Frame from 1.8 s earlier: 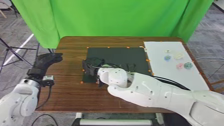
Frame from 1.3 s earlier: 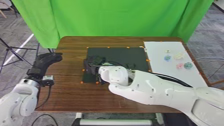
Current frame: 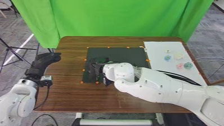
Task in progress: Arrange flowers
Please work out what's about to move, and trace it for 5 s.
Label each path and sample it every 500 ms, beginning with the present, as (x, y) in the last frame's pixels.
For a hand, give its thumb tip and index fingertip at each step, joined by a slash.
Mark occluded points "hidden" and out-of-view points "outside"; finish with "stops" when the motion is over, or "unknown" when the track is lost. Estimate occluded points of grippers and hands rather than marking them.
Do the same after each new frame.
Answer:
pink flower head: (180, 66) (180, 66) (180, 66) hidden hidden hidden hidden hidden hidden (182, 68) (183, 71)
right hand: (90, 78)/(88, 71) (89, 79)/(88, 71) (87, 75)/(85, 63) (117, 70)/(117, 60) (148, 65)/(150, 56) (168, 65)/(171, 57) (173, 70)/(175, 63) (174, 70)/(175, 63) (174, 69)/(175, 62) (177, 71)/(179, 64) (180, 75)/(181, 68)

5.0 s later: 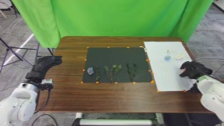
pink flower head: (183, 71) hidden hidden (110, 53) (93, 53) (95, 61) (96, 62) (96, 63) hidden hidden (95, 63)
left hand: (62, 61)/(62, 57) (61, 61)/(62, 57) (60, 61)/(61, 56) (59, 60)/(60, 55) (61, 59)/(62, 54) (65, 58)/(66, 54) (67, 58)/(68, 53) (68, 57)/(69, 53) (68, 57)/(69, 53) (67, 57)/(68, 53) (65, 59)/(66, 55)
right hand: (180, 75)/(181, 68) (166, 64)/(167, 58) (152, 52)/(153, 48) (110, 54)/(108, 50) (93, 53)/(90, 49) (95, 62)/(92, 58) (96, 64)/(93, 60) (96, 64)/(93, 61) (96, 65)/(92, 61) (95, 65)/(92, 59) (102, 56)/(99, 44)

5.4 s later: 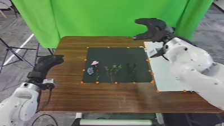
teal flower head: hidden (190, 66) (190, 66) (189, 64) (180, 60) (139, 53) (105, 50) (106, 56) (107, 62) (108, 65) (108, 65)
left hand: (63, 61)/(64, 56) (65, 64)/(66, 59) (65, 64)/(65, 59) (64, 63)/(65, 59) (64, 63)/(64, 58) (65, 62)/(65, 58) (67, 61)/(68, 57) (68, 61)/(69, 57) stops
right hand: (132, 38)/(135, 21) (183, 60)/(190, 51) (185, 67)/(191, 61) (186, 66)/(191, 61) (178, 61)/(182, 57) (138, 54)/(139, 49) (104, 51)/(104, 45) (106, 57)/(105, 51) (107, 63)/(107, 57) (109, 66)/(108, 60) (110, 63)/(109, 56)

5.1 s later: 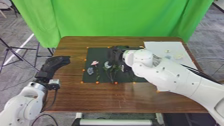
light blue flower head: (168, 58) hidden (168, 58) (168, 58) hidden hidden (116, 57) (117, 60) (117, 63) stops
right hand: (110, 63)/(109, 56) (132, 40)/(133, 30) (157, 53)/(161, 47) (164, 61)/(166, 56) (161, 57)/(163, 53) (148, 47)/(149, 43) (120, 55)/(119, 52) (115, 61)/(113, 58) (116, 66)/(113, 62) (114, 62)/(113, 55) (137, 49)/(141, 41)

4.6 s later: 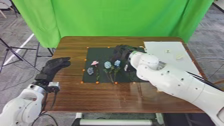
large white flower head: (179, 56) hidden (179, 56) (178, 56) (176, 56) (174, 57) (174, 56) (172, 57) (169, 58) (155, 58) (140, 59)
right hand: (114, 61)/(113, 53) (142, 46)/(148, 38) (167, 46)/(174, 39) (177, 57)/(183, 51) (178, 62)/(183, 57) (177, 63)/(183, 57) (173, 59)/(181, 52) (170, 58)/(176, 52) (166, 57)/(170, 52) (152, 58)/(155, 52) (138, 58)/(140, 53)

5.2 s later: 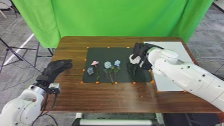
large white flower head: (135, 59) (132, 59) (130, 61) stops
small white flower head: hidden hidden hidden hidden hidden (168, 51) (168, 51) (168, 51) (165, 44) (148, 58) (137, 64)
right hand: (132, 58)/(134, 53) (129, 58)/(132, 53) (127, 59)/(131, 54) (128, 59)/(132, 53) (144, 53)/(149, 45) (160, 47)/(166, 37) (165, 57)/(170, 49) (166, 53)/(169, 49) (164, 46)/(168, 41) (147, 60)/(150, 54) (136, 66)/(140, 60)

